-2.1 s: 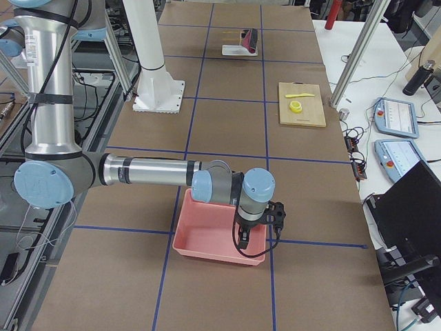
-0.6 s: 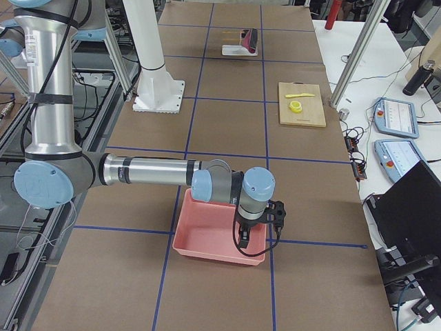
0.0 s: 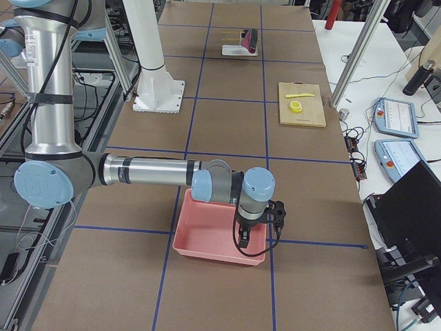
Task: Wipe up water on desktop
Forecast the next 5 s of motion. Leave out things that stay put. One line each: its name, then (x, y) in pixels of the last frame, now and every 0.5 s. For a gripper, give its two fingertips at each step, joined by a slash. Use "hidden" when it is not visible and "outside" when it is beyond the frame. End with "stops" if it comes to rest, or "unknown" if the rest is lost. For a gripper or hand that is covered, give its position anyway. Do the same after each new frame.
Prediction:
grey and pink cloth: (249, 40) (249, 40) (249, 40) (249, 40) (249, 40) (249, 40) (249, 40) (249, 40) (249, 40) (249, 39) (254, 29)
robot's left gripper: outside outside outside outside outside/(259, 3) (256, 13)/(258, 17) (252, 22)/(254, 27) (250, 26)/(253, 31) (251, 29)/(253, 32) (251, 30)/(251, 31) (255, 20)/(255, 20)
robot's right gripper: (244, 218)/(241, 242) (244, 218)/(241, 242) (243, 219)/(240, 243) (244, 219)/(241, 243) (245, 211)/(244, 236) (245, 212)/(243, 236) (245, 211)/(243, 235) stops

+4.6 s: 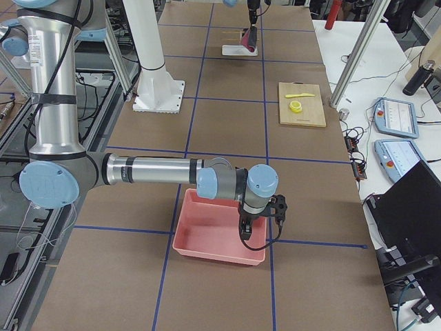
grey and pink cloth: (249, 39) (254, 27) (259, 21) (261, 30) (260, 43) (253, 63) (247, 73) (243, 78) (238, 81) stops
robot's left gripper: (251, 30)/(251, 30) (256, 18)/(256, 18) (264, 8)/(264, 8) (267, 15)/(268, 15) (262, 33)/(263, 33) (254, 52)/(255, 52) (252, 65)/(253, 65) (242, 74)/(243, 74) (237, 74)/(238, 74) (242, 74)/(242, 74) (243, 74)/(244, 74)
robot's right gripper: (245, 210)/(243, 234) (246, 208)/(245, 231) (260, 183)/(262, 206) (264, 150)/(274, 168) (257, 118)/(271, 131) (248, 96)/(261, 106) (237, 84)/(249, 94) (233, 82)/(246, 92) (233, 83)/(245, 93) (232, 82)/(243, 92) (232, 83)/(239, 89)

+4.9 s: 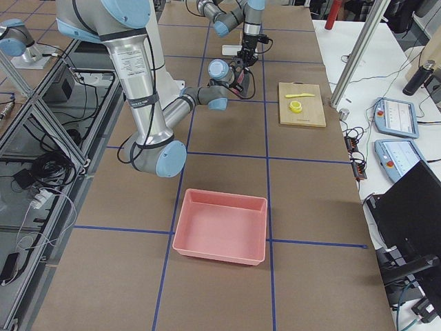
grey and pink cloth: (240, 79) (238, 81) (236, 83) (234, 84) (233, 84) (233, 85) (234, 93) (243, 118) (252, 143) (254, 159) (248, 163)
robot's left gripper: (243, 74)/(244, 74) (240, 76)/(240, 76) (237, 77)/(238, 77) (237, 78)/(238, 78) (237, 78)/(238, 79) (238, 78)/(239, 79) (240, 69)/(247, 72) (252, 50)/(260, 53) (257, 33)/(263, 37) (255, 29)/(261, 34) (255, 25)/(261, 31)
robot's right gripper: (232, 82)/(240, 89) (232, 83)/(240, 89) (231, 81)/(240, 89) (232, 84)/(237, 88) (232, 85)/(234, 87) (232, 85)/(233, 86) (233, 88)/(233, 89) (241, 106)/(241, 106) (253, 130)/(254, 131) (259, 157)/(260, 157) (251, 168)/(251, 168)

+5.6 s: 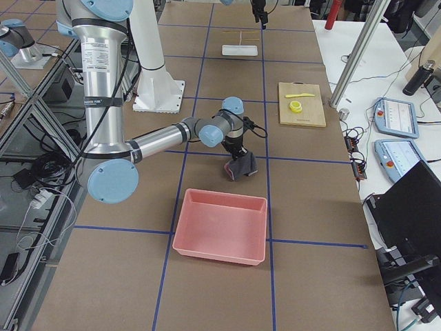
grey and pink cloth: (241, 166) (230, 153) (218, 140) (219, 139) (232, 151) (245, 163) (243, 159) (233, 146) (224, 137) (221, 143) (223, 150)
robot's left gripper: (257, 23)/(263, 30) (258, 22)/(264, 29) (259, 21)/(265, 28) (260, 21)/(266, 27) (261, 20)/(267, 27) (260, 21)/(266, 27) (259, 20)/(265, 27) (255, 10)/(259, 18) outside/(252, 1) stops
robot's right gripper: (234, 159)/(235, 159) (218, 138)/(218, 139) (206, 124)/(206, 124) (218, 136)/(218, 136) (233, 155)/(233, 156) (244, 159)/(244, 160) (237, 148)/(237, 149) (224, 131)/(225, 131) (212, 122)/(213, 123) (210, 133)/(210, 134) (225, 152)/(225, 153)

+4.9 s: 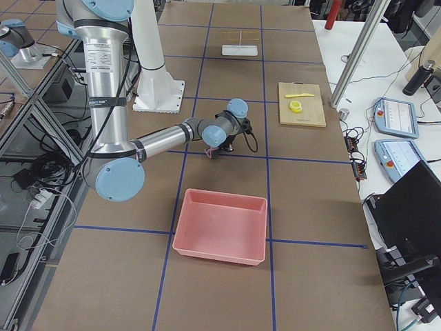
grey and pink cloth: (219, 147) (234, 158) (250, 163) (269, 156) (265, 172) (250, 199) (237, 223) (235, 229) (234, 236) (233, 242) (233, 242)
robot's right gripper: (219, 147)/(220, 147) (237, 161)/(238, 161) (252, 164)/(252, 164) (271, 151)/(272, 152) (276, 147)/(277, 148) (252, 192)/(252, 193) (236, 218)/(236, 219) (236, 217)/(236, 218) (235, 214)/(238, 224) (233, 210)/(240, 234) (247, 213)/(252, 238)

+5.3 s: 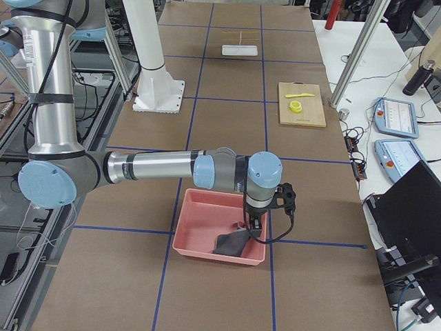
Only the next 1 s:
robot's right gripper: (251, 207)/(253, 232) (250, 203)/(251, 229) (245, 215)/(244, 241)

